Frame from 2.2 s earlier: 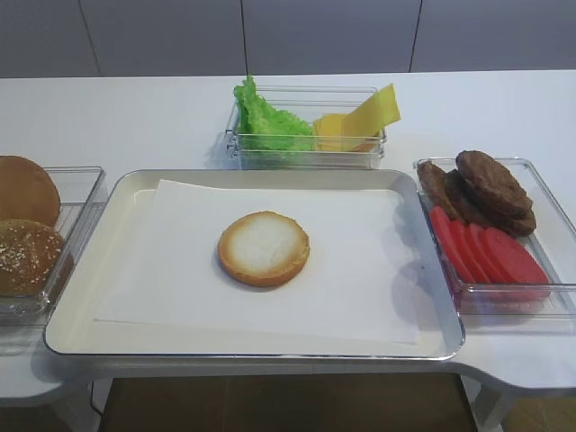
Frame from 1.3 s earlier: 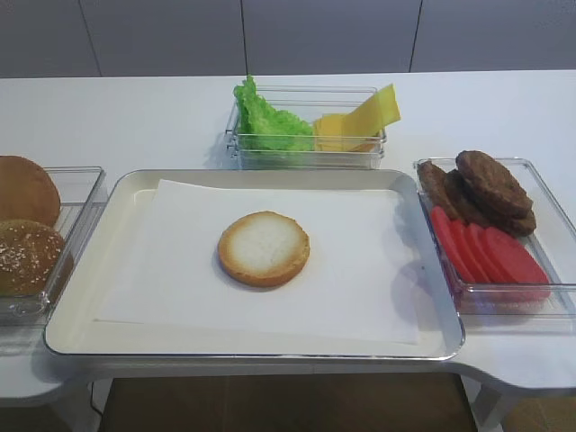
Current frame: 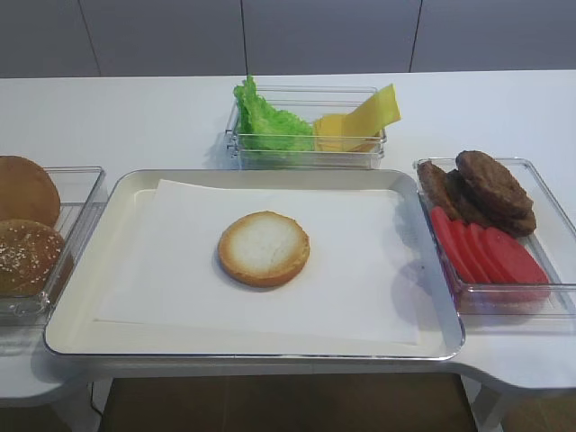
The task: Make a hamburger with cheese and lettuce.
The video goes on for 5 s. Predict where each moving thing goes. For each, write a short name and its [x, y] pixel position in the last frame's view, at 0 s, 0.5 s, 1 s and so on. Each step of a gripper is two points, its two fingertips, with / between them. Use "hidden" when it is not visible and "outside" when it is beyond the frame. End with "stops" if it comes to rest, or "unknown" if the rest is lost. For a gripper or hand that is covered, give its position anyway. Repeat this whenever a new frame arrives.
robot's right gripper: outside outside outside outside [544, 154]/outside [472, 90]/[515, 98] [386, 86]/[435, 85] [281, 55]/[326, 59] [256, 54]/[297, 61] [243, 58]/[281, 64] [231, 67]/[267, 74]

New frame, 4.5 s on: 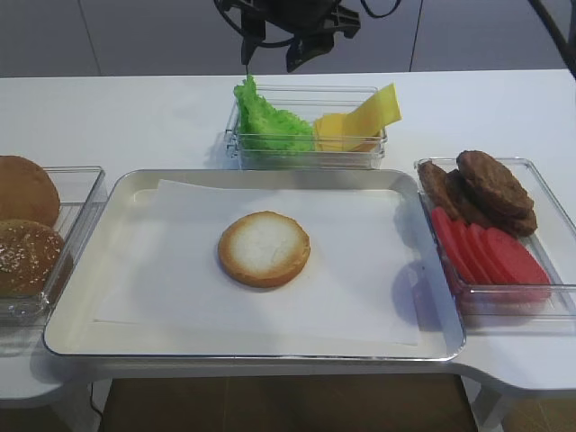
green lettuce leaf: [269, 118] [269, 118] [269, 118] [269, 118] [269, 118] [271, 119] [272, 119] [276, 123] [279, 112] [282, 97] [287, 77]
robot's right gripper: [244, 58]/[282, 64] [231, 65]/[267, 73] [232, 85]/[268, 91] [235, 87]/[270, 93] [235, 87]/[270, 93] [244, 91]/[262, 94] [251, 92]/[256, 93] [257, 103]/[260, 103] [264, 91]/[266, 92] [270, 72]/[272, 72] [282, 49]/[284, 50]

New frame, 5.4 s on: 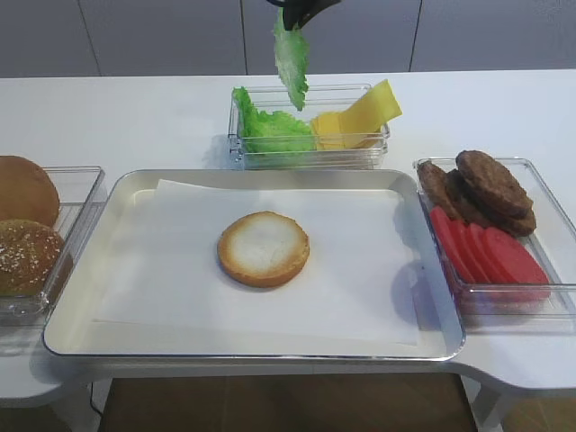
green lettuce leaf: [291, 58] [288, 50] [305, 102] [322, 154] [309, 187] [283, 206] [275, 211] [270, 215] [255, 232] [236, 256] [236, 257]
robot's right gripper: [286, 23]/[289, 23] [283, 1]/[285, 2] [301, 26]/[304, 26] [310, 117]/[313, 116] [296, 151]/[299, 151] [270, 173]/[273, 172] [264, 175]/[266, 174] [259, 184]/[261, 184] [257, 184]/[263, 184] [250, 186]/[272, 184] [255, 193]/[278, 190]

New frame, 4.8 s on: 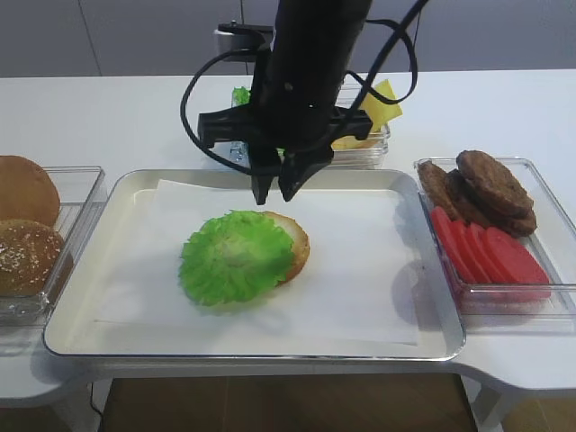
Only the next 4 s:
robot's right gripper: [255, 197]/[278, 194] [253, 164]/[278, 161] [262, 72]/[314, 69] [374, 18]/[435, 17] outside outside outside stops

